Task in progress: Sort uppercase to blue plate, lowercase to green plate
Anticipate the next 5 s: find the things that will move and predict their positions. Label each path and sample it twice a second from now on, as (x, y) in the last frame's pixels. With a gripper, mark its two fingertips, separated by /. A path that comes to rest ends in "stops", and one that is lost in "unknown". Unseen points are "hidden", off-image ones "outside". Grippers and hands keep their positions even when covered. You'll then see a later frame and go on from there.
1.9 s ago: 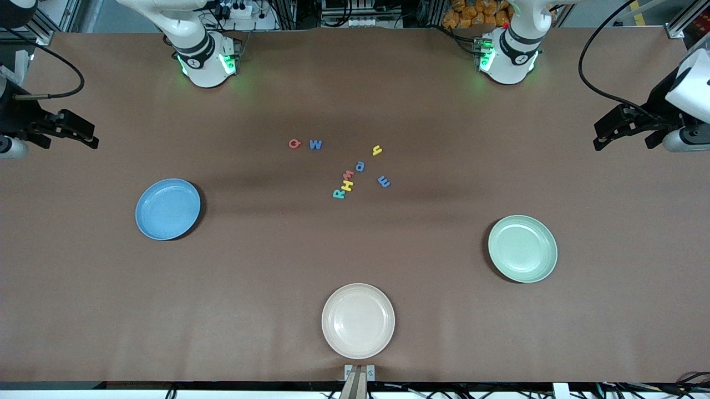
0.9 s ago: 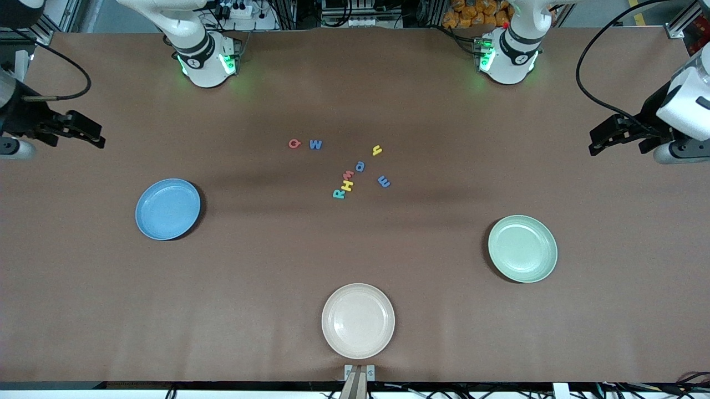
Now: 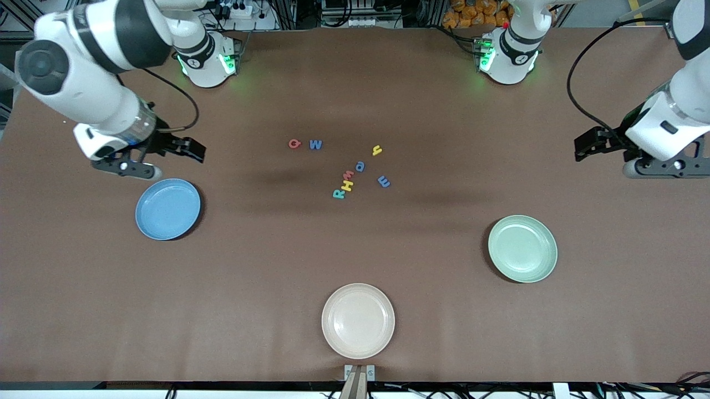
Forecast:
robot's left gripper: (579, 158)/(623, 158) (526, 169)/(565, 163) (460, 180)/(494, 168) (416, 178)/(446, 166) (390, 184)/(417, 171) (377, 187)/(402, 174) (373, 189)/(397, 176) (375, 186)/(398, 174) (375, 184)/(396, 173) (378, 186)/(394, 176) (381, 185)/(390, 181)
robot's right gripper: (166, 153)/(201, 159) (207, 164)/(238, 169) (247, 161)/(275, 166) (264, 157)/(290, 163) (272, 153)/(297, 157) (274, 147)/(299, 153) (279, 143)/(304, 148) (281, 143)/(303, 148) (282, 143)/(303, 147) (289, 145)/(301, 147) (289, 146)/(300, 147)

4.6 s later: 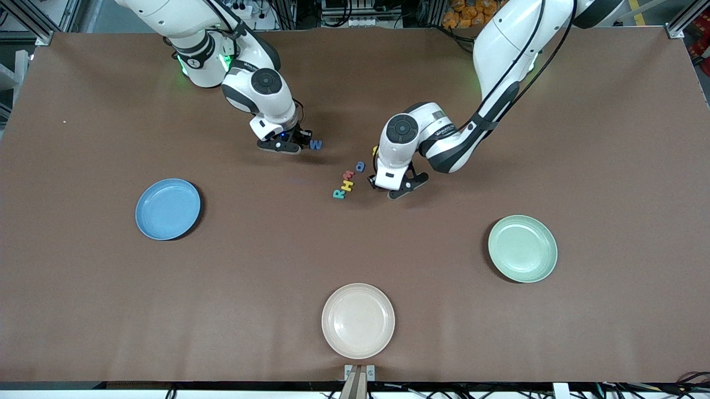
robot's left gripper: (378, 186)/(393, 178) (382, 185)/(389, 181) (390, 203)/(396, 199) (450, 228)/(458, 223) (509, 240)/(518, 237) (519, 244)/(528, 241) (513, 251)/(539, 243) (500, 239)/(531, 232) (453, 207)/(487, 202) (406, 172)/(439, 174) (381, 152)/(408, 166)
robot's right gripper: (289, 146)/(301, 147) (288, 147)/(300, 148) (283, 154)/(295, 154) (261, 170)/(274, 169) (207, 192)/(220, 190) (171, 204)/(185, 200) (167, 206)/(179, 201) (165, 204)/(185, 195) (164, 200)/(190, 191) (162, 191)/(189, 183) (180, 174)/(211, 170)

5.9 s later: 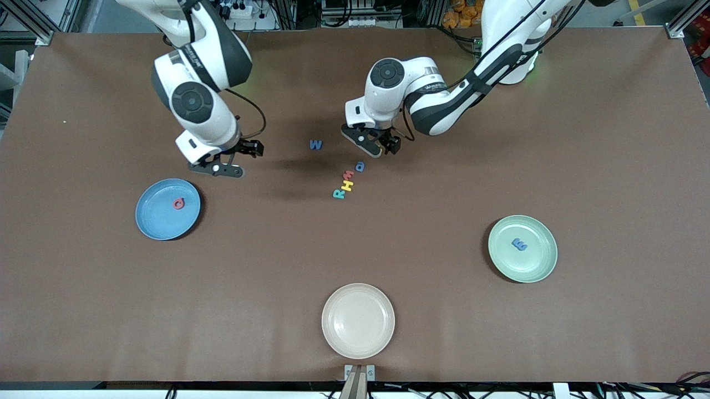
robot's left gripper: (363, 135)/(385, 151) (364, 134)/(385, 148) (369, 140)/(388, 153) (369, 141)/(386, 153) (368, 142)/(384, 153) (370, 144)/(384, 154) (372, 147)/(382, 154) (373, 148)/(380, 153) (374, 150)/(381, 155) (384, 164)/(391, 168) (406, 188)/(414, 191)
robot's right gripper: (224, 150)/(255, 154) (236, 148)/(264, 153) (246, 147)/(273, 152) (269, 139)/(294, 145) (286, 136)/(309, 141) (290, 135)/(312, 140) (293, 138)/(315, 145) (297, 140)/(319, 148) (300, 138)/(320, 145) stops

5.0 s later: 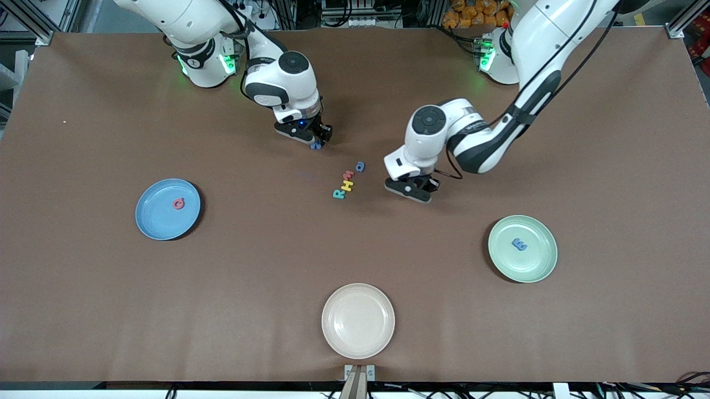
robot's left gripper: (407, 189)/(415, 192) (434, 212)/(443, 215) (462, 228)/(472, 232) (480, 233)/(489, 236) (498, 234)/(507, 238) (502, 235)/(511, 239) (524, 239)/(534, 243) (536, 238)/(546, 241) (531, 239)/(552, 245) (521, 240)/(553, 248) (486, 237)/(519, 242)
robot's right gripper: (306, 138)/(323, 144) (306, 143)/(322, 149) (304, 145)/(319, 151) (306, 146)/(319, 151) (309, 147)/(318, 151) (308, 147)/(318, 151) (307, 149)/(316, 153) (305, 151)/(314, 155) (310, 147)/(319, 152) (307, 147)/(318, 151) (278, 163)/(290, 166)

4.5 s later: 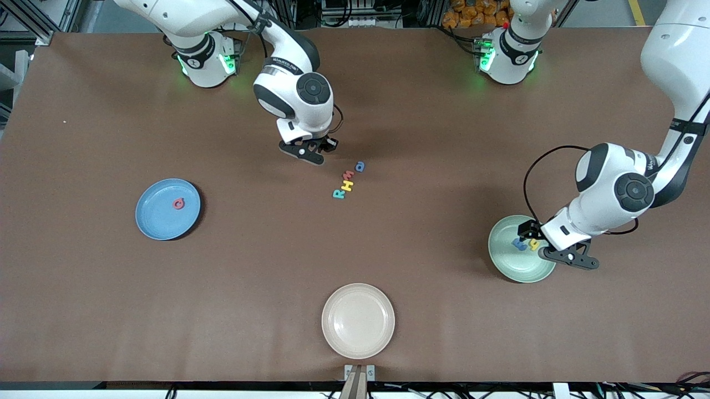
robot's left gripper: (522, 240)/(554, 248) (490, 238)/(523, 243) (437, 219)/(470, 227) (402, 197)/(431, 208) (376, 183)/(404, 194) (360, 177)/(387, 187) (345, 167)/(373, 174) (336, 166)/(363, 172) stops
robot's right gripper: (308, 146)/(318, 150) (281, 162)/(293, 165) (236, 179)/(249, 181) (187, 193)/(201, 192) (156, 210)/(169, 207) (153, 211)/(165, 208) (143, 205)/(156, 201) (140, 207)/(161, 200) (130, 207)/(155, 200) (99, 194)/(130, 186) (90, 193)/(124, 184)

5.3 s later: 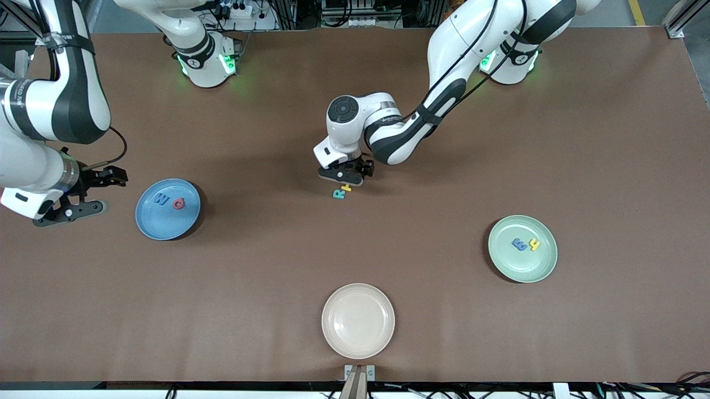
robot's left gripper: (337, 171)/(361, 176) (337, 171)/(360, 176) (338, 172)/(359, 176) (339, 172)/(359, 176) (340, 173)/(356, 176) (344, 175)/(352, 177) (343, 177)/(351, 178) (354, 186)/(362, 187) (405, 212)/(414, 212) (485, 235)/(495, 236) (528, 235)/(538, 236)
robot's right gripper: (87, 192)/(122, 183) (91, 186)/(128, 178) (101, 175)/(140, 168) (100, 174)/(139, 168) (97, 174)/(136, 168) (101, 174)/(140, 168) (118, 171)/(156, 166) (137, 170)/(174, 167) (183, 167)/(219, 168) (240, 164)/(272, 169) (277, 162)/(305, 170)

